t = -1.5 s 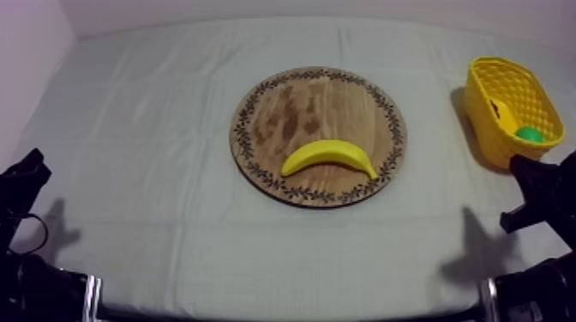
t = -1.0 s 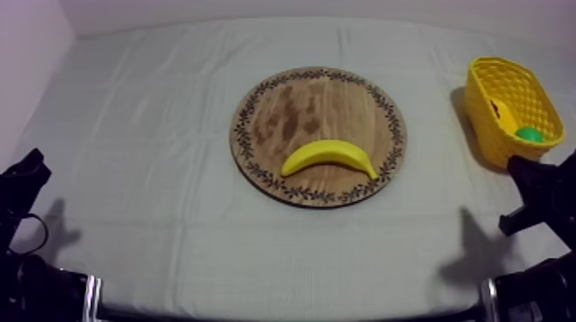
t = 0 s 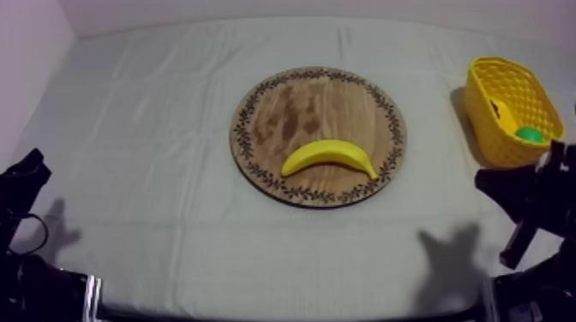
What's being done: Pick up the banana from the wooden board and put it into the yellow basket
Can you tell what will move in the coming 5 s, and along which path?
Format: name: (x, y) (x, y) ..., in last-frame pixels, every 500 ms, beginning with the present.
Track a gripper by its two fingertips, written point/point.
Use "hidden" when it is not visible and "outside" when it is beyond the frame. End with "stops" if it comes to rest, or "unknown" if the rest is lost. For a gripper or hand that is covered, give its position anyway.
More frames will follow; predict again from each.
yellow banana: (328, 155) (328, 155) (328, 155) (328, 155) (328, 155) (328, 155) (328, 155) (328, 155) (329, 154) (332, 145) (329, 94)
robot's right gripper: (480, 172)/(481, 171) (451, 101)/(451, 101) (390, 37)/(391, 33) (365, 46)/(368, 18) (365, 97)/(371, 25) (356, 160)/(359, 97) (327, 160)/(332, 105) (322, 164)/(329, 115) (331, 161)/(334, 138) (331, 153)/(333, 131) (330, 99)/(334, 74)

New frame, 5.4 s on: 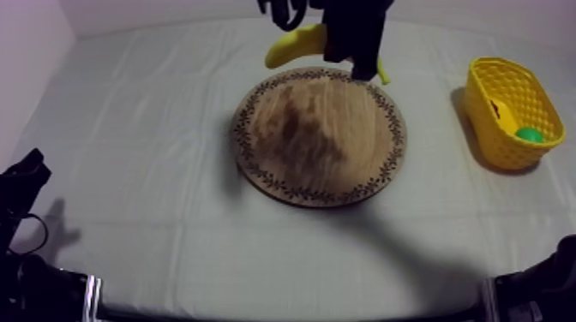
yellow banana: (326, 43) (365, 40) (436, 22) (510, 21) (513, 49) (515, 77) (517, 101) (514, 105) (512, 108) stops
robot's right gripper: (329, 53)/(335, 26) (365, 51)/(375, 26) (437, 32)/(452, 17) (508, 28)/(524, 20) (545, 47)/(561, 41) (528, 84)/(544, 80) (510, 106)/(530, 101) (504, 100)/(542, 90) (520, 77)/(558, 67) (552, 62)/outside outside

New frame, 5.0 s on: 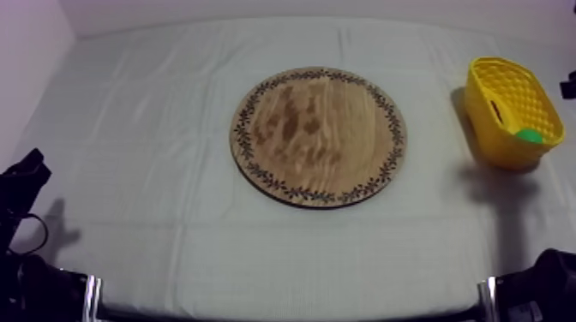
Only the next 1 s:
robot's right gripper: outside (562, 114)/(563, 114) (538, 149)/(538, 149)

